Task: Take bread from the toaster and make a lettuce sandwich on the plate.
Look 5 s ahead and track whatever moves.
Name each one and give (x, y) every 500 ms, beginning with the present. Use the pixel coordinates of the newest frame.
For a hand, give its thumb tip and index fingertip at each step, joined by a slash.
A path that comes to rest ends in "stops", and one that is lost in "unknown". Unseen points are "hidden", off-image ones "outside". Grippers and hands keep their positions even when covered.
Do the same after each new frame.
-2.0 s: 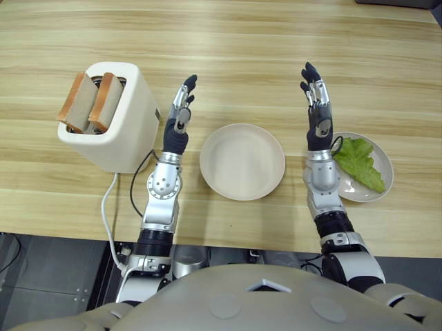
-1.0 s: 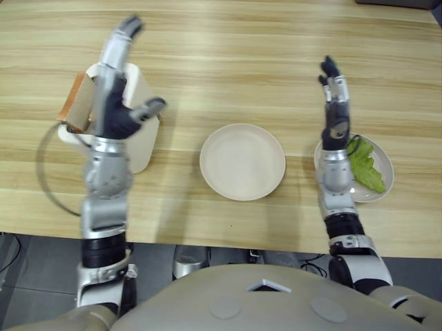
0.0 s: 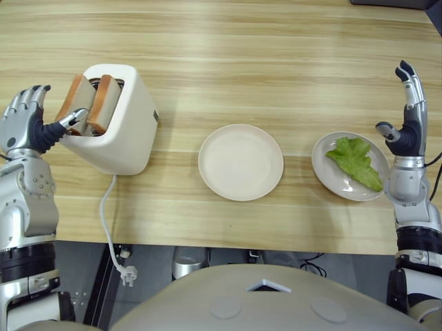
bread slice: (79, 104) (78, 105) (76, 93) (64, 46) (129, 80) (227, 153) (242, 165) stops
green lettuce leaf: (356, 162) (356, 162) (356, 162) (357, 163) (356, 161) (355, 159) (355, 158) (354, 153) (348, 140) (321, 123) (263, 113)
left robot hand: (87, 111)/(49, 87) (78, 113)/(58, 101) (67, 96)/(56, 91) (40, 27)/(26, 26) (110, 55)/(101, 52) (221, 132)/(219, 125) (234, 144)/(230, 136) (231, 138)/(227, 125) (223, 126)/(220, 110) (203, 99)/(197, 70) (154, 56)/(143, 3)
right robot hand: (378, 126)/(402, 61) (378, 124)/(401, 60) (373, 127)/(396, 68) (358, 147)/(383, 100) (348, 164)/(372, 125) (341, 177)/(361, 141) (340, 173)/(353, 143) (350, 166)/(352, 153) (347, 147)/(350, 133) (322, 129)/(325, 114) (266, 122)/(262, 109)

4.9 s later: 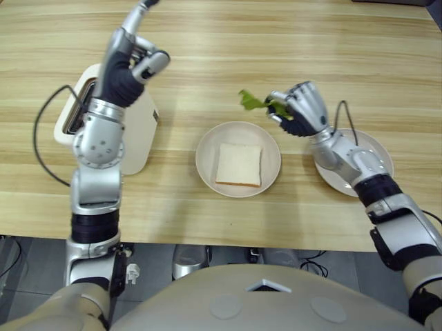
bread slice: hidden hidden (102, 103) (102, 103) (102, 103) (101, 103) (94, 92) (102, 65) (132, 52) (136, 64) (136, 71)
green lettuce leaf: (267, 105) (248, 143) (239, 169) (242, 172) stops
left robot hand: (166, 55)/(156, 0) (105, 60)/(90, 17) (80, 72)/(61, 38) (98, 88)/(73, 57) (106, 101)/(71, 72) (104, 110)/(79, 91) (91, 93)/(75, 81) (95, 62)/(77, 50) (124, 54)/(107, 40) (128, 65)/(113, 52) (130, 71)/(115, 59)
right robot hand: (269, 114)/(267, 101) (252, 151)/(245, 141) (243, 179)/(230, 156) (247, 182)/(230, 141) (254, 168)/(241, 119) (263, 156)/(254, 103) (261, 157)/(253, 108) (248, 164)/(240, 123) (240, 161)/(238, 143) (240, 160)/(236, 144) (239, 160)/(234, 145)

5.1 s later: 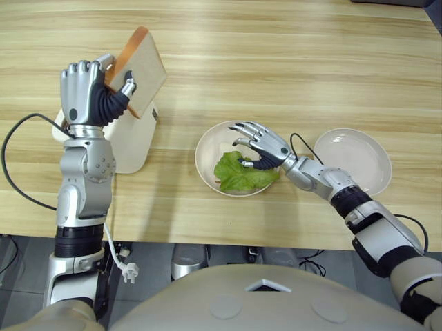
bread slice: (136, 72) (140, 74) (139, 74) (139, 75) (142, 76) (144, 79) (146, 81) (155, 80) (212, 102) (240, 141) (244, 161)
green lettuce leaf: (242, 172) (244, 172) (243, 170) (243, 164) (243, 156) (240, 161) (239, 160) (241, 161) (243, 161) stops
left robot hand: (130, 72)/(115, 60) (133, 74)/(120, 63) (133, 74)/(120, 63) (134, 73)/(121, 63) (137, 75)/(124, 64) (139, 78)/(128, 67) (142, 80)/(130, 69) (150, 80)/(138, 69) (202, 90)/(196, 79) (233, 123)/(231, 114) (240, 142)/(239, 134)
right robot hand: (238, 160)/(233, 145) (241, 159)/(238, 150) (243, 155)/(239, 149) (243, 148)/(240, 143) (242, 140)/(239, 136) (234, 146)/(231, 142) (229, 154)/(225, 137) (238, 152)/(226, 103) (341, 114)/(339, 47) (373, 101)/(374, 31) (348, 111)/(346, 48)

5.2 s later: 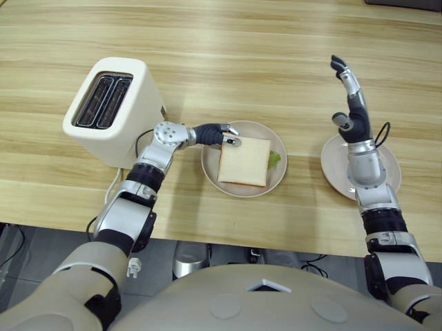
bread slice: (244, 161) (244, 157) (243, 154) (246, 159) (249, 163) (250, 161) (250, 159) (248, 157) (249, 157) (249, 156) (250, 152)
green lettuce leaf: (247, 162) (247, 161) (247, 160) (248, 161) (249, 161) (249, 161) (247, 159) (245, 157) (245, 157) (245, 157) (247, 152)
left robot hand: (241, 142)/(239, 134) (240, 139)/(238, 132) (239, 136)/(237, 129) (243, 142)/(243, 134) (245, 140)/(249, 138) (245, 125)/(251, 126) (246, 117)/(254, 116) (249, 117)/(258, 114) (215, 98)/(239, 81) (198, 148)/(212, 150) (191, 181)/(197, 197)
right robot hand: (335, 117)/(332, 56) (326, 122)/(322, 61) (317, 126)/(312, 67) (307, 132)/(299, 75) (295, 149)/(281, 94) (280, 178)/(259, 130) (264, 190)/(243, 150) (248, 189)/(231, 153) (313, 157)/(271, 74) (287, 195)/(262, 155) (262, 218)/(252, 214)

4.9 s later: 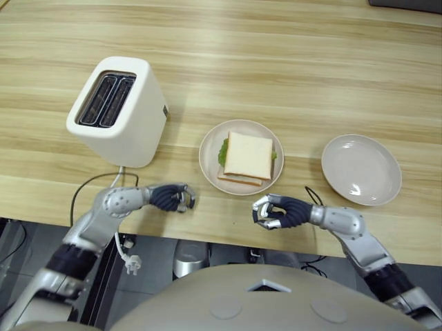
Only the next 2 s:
bread slice: (242, 163) (252, 142) (255, 116) (258, 109) (260, 107)
bread slice: (249, 156) (256, 136) (256, 111) (258, 103) (261, 101)
green lettuce leaf: (245, 157) (252, 135) (250, 112) (252, 105) (255, 103)
round beige plate: (242, 158) (253, 134) (249, 109) (251, 102) (254, 100)
left robot hand: (185, 189)/(191, 206) (213, 151)/(218, 159) (223, 136)/(227, 143) (224, 128)/(228, 127) (220, 121)/(229, 85)
right robot hand: (266, 225)/(256, 220) (246, 192)/(240, 188) (260, 155)/(256, 148) (281, 142)/(269, 127) (353, 109)/(309, 60)

